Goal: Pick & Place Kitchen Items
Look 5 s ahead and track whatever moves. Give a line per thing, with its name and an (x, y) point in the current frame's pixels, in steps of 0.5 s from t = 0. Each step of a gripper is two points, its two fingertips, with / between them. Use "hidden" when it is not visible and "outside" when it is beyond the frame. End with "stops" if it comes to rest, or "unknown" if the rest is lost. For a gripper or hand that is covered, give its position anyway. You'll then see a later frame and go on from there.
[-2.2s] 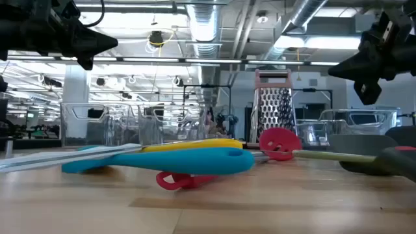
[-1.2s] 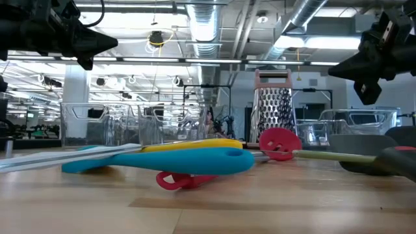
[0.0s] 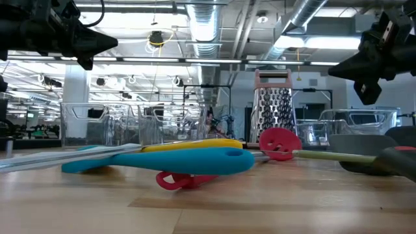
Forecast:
robot's left gripper: (118, 44)/(118, 44) (118, 43)/(118, 43) (119, 41)/(119, 41) (119, 39)/(119, 39) (119, 38)/(119, 37) (118, 27)/(118, 27) (132, 14)/(132, 13) outside stops
robot's right gripper: (328, 73)/(328, 73) (328, 73)/(328, 73) (328, 72)/(328, 72) (328, 72)/(328, 72) (328, 72)/(328, 72) (328, 65)/(328, 65) (331, 41)/(331, 41) (328, 32)/(328, 32) (312, 13)/(312, 13) (296, 21)/(296, 21) (292, 35)/(292, 35)

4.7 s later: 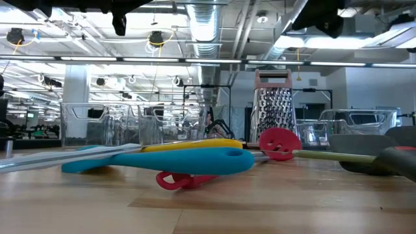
green-handled knife: (308, 155) (308, 155) (308, 155) (308, 155) (308, 155) (308, 155) (308, 155) (308, 155) (307, 151) (300, 134) (293, 117)
black-handled utensil with red accent: (399, 162) (399, 162) (399, 162) (399, 162) (399, 162) (399, 162) (399, 162) (400, 162) (400, 164) (398, 169) (395, 174)
robot's right gripper: (292, 30)/(292, 30) (294, 32)/(294, 32) (285, 12)/(285, 12) (294, 23)/(294, 23) (299, 64)/(299, 64) (305, 102)/(306, 103) (297, 127)/(308, 133) (294, 144)/(304, 148) (284, 155)/(293, 158) (292, 165)/(296, 165) (278, 143)/(280, 144)

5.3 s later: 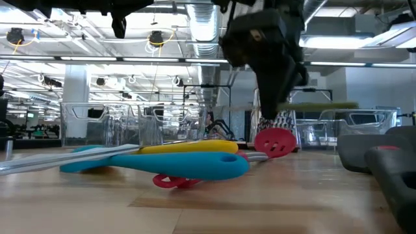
green-handled knife: (289, 107) (261, 47) (286, 1) hidden hidden hidden (325, 5) (329, 18) (334, 31) (337, 55) (341, 82)
robot's right gripper: (265, 114)/(267, 115) (243, 45)/(245, 47) outside outside outside outside (301, 1)/(302, 2) (320, 27)/(322, 28) (328, 34)/(330, 34) (330, 60)/(332, 60) (333, 89)/(336, 88)

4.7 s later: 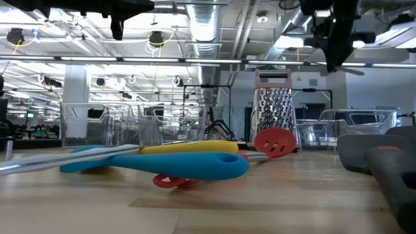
green-handled knife: (339, 68) (342, 92) (338, 107) (337, 122) (335, 136) (335, 144) stops
robot's left gripper: (155, 7)/(155, 7) (155, 7)/(155, 7) (155, 7)/(155, 7) (155, 7)/(155, 7) (155, 7)/(155, 7) (155, 7)/(155, 7) (155, 7)/(155, 7) (155, 7)/(155, 7) (154, 3)/(154, 3) outside outside
robot's right gripper: (330, 73)/(333, 73) (334, 97)/(336, 96) (333, 112)/(336, 112) (334, 122)/(336, 122) (335, 140)/(339, 139) (320, 124)/(325, 123) (320, 79)/(324, 79) (320, 38)/(325, 41) (306, 4)/(306, 6) (279, 1)/(279, 1) outside

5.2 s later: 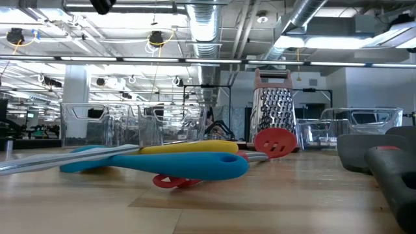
robot's left gripper: outside outside outside outside outside outside outside (109, 1)/(109, 1) (108, 23)/(113, 18) (88, 85)/(104, 68) (71, 121)/(90, 104)
robot's right gripper: outside outside outside outside outside outside outside (299, 6)/(299, 6) stops

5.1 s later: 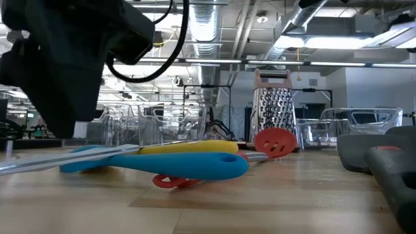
light grey-handled knife: (79, 157) (79, 157) (79, 157) (78, 157) (75, 158) (69, 88) (138, 18) (177, 7) (203, 11) hidden (243, 7)
robot's left gripper: (65, 132)/(83, 117) (83, 152)/(102, 137) (86, 169)/(104, 158) (100, 168)/(109, 162) (92, 165)/(93, 164) (110, 108)/(110, 107) (172, 3)/(172, 2) outside outside outside outside
robot's right gripper: (300, 7)/(300, 7) (300, 7)/(300, 7) (300, 7)/(300, 8) (300, 7)/(300, 7) (300, 7)/(300, 7) (300, 7)/(300, 7) outside outside outside outside outside

